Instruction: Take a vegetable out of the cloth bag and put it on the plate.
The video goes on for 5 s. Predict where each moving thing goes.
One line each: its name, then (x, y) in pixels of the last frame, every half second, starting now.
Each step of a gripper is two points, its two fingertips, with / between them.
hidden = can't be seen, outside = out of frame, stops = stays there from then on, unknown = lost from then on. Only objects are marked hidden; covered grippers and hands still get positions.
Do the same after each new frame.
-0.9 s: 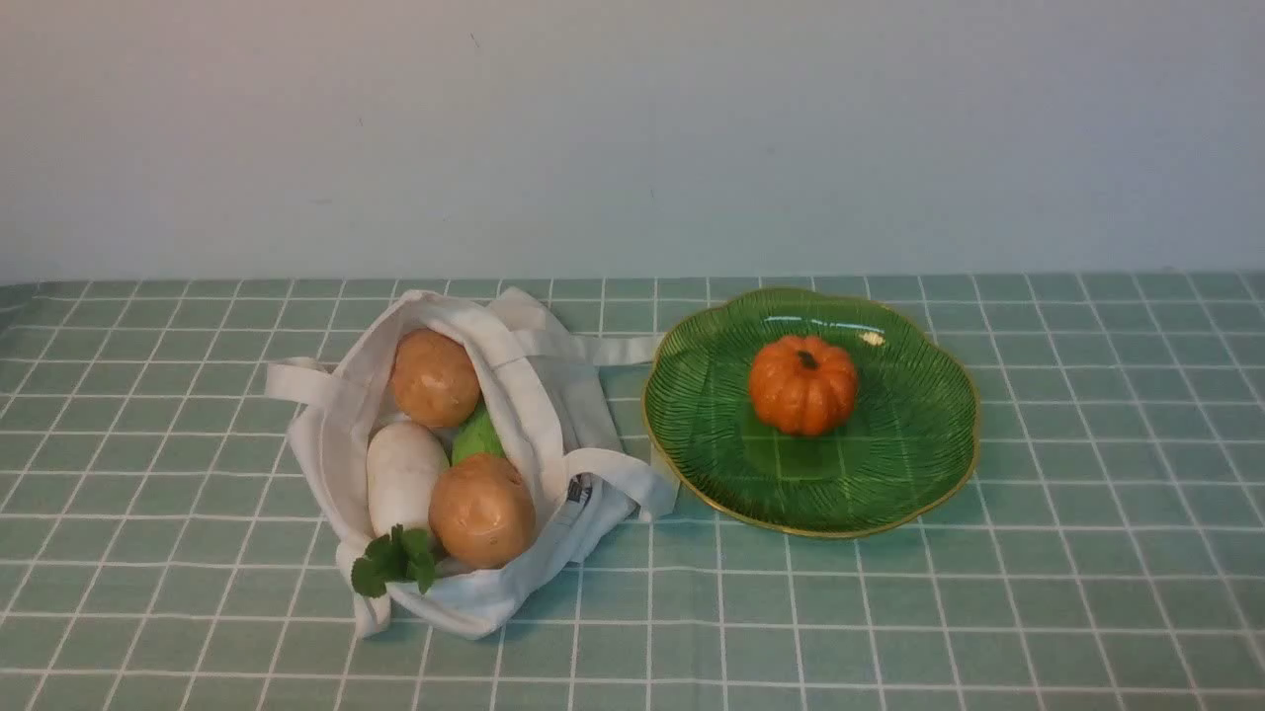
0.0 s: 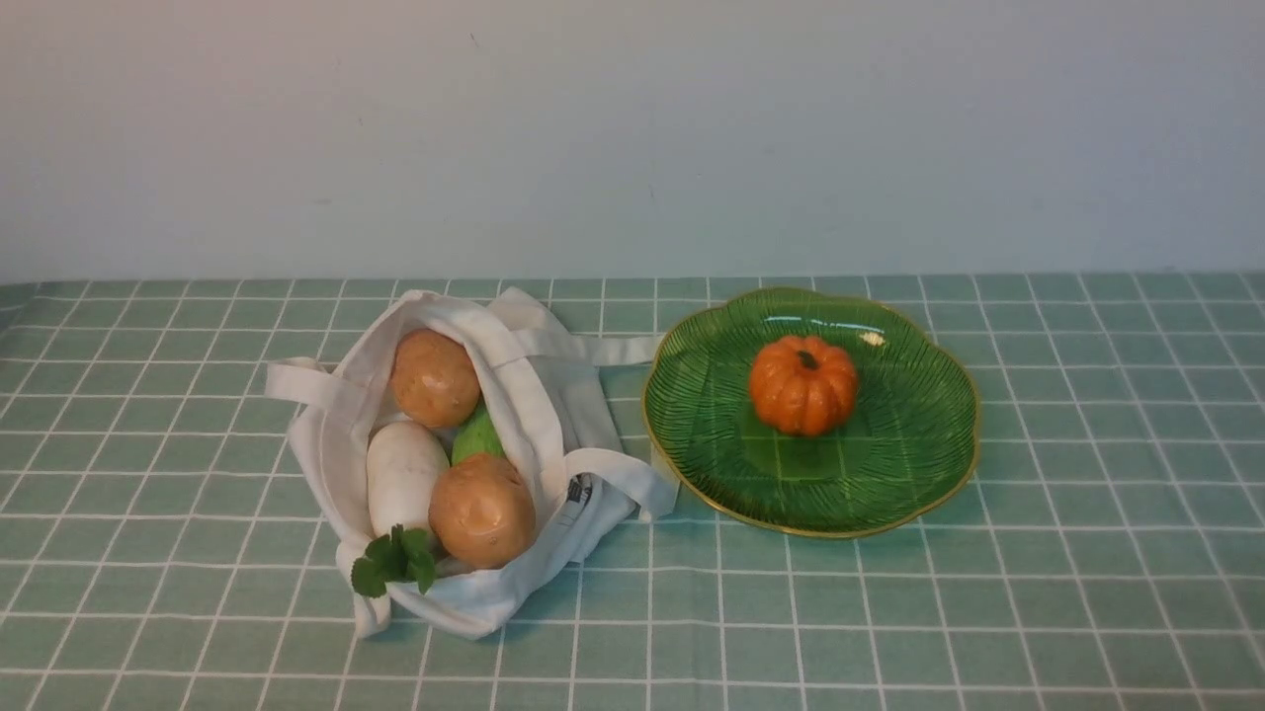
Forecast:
brown potato: (482, 511) (482, 511) (482, 511) (482, 511) (482, 511) (482, 511) (482, 511) (479, 514) (448, 467) (401, 387) (625, 384)
robot's left gripper: outside outside outside outside (117, 590)/(117, 590) (245, 566)/(245, 566) (441, 533)/(477, 539) (435, 461)/(542, 461) (446, 511)/(534, 515) (350, 351)/(457, 365) (622, 354)/(710, 350)

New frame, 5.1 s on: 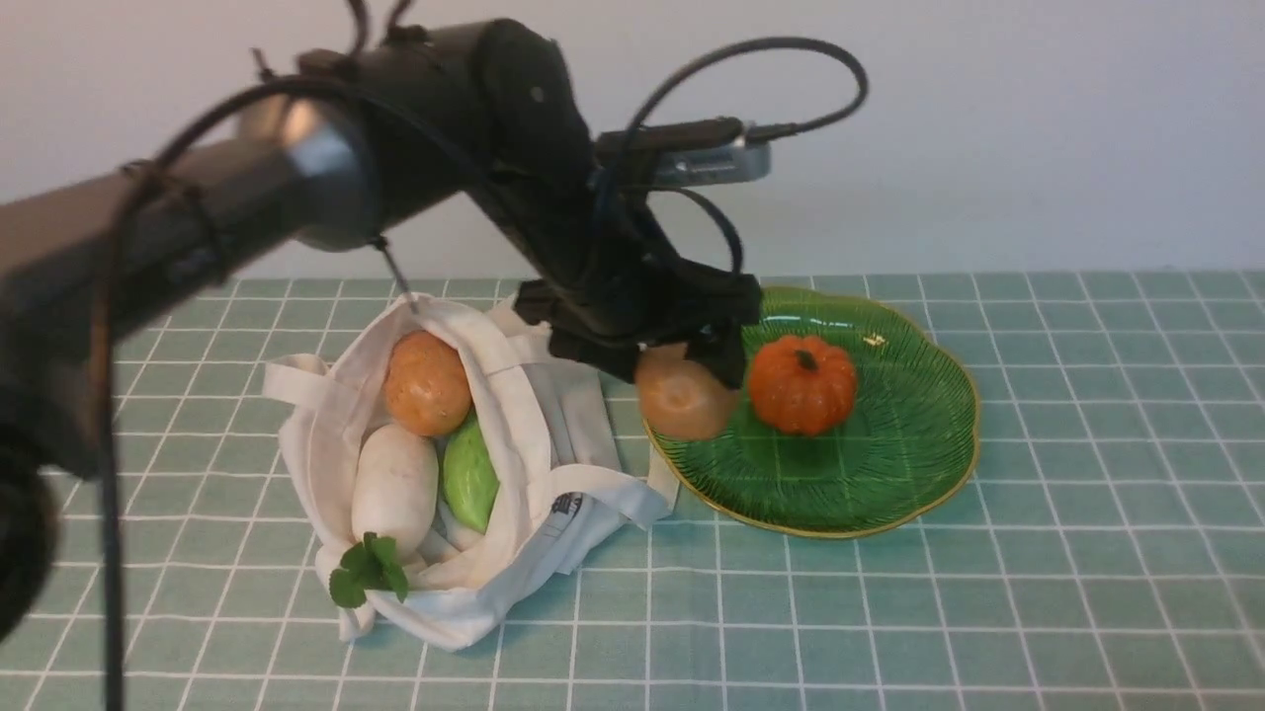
brown potato: (684, 387) (773, 383) (768, 447) (759, 464) stops
robot's left gripper: (670, 359)/(755, 359) (758, 355)/(840, 363) (764, 312)/(858, 313) (680, 53)/(680, 53) (412, 347)/(412, 347) outside (153, 700)/(153, 700) (168, 674)/(168, 674) outside outside outside

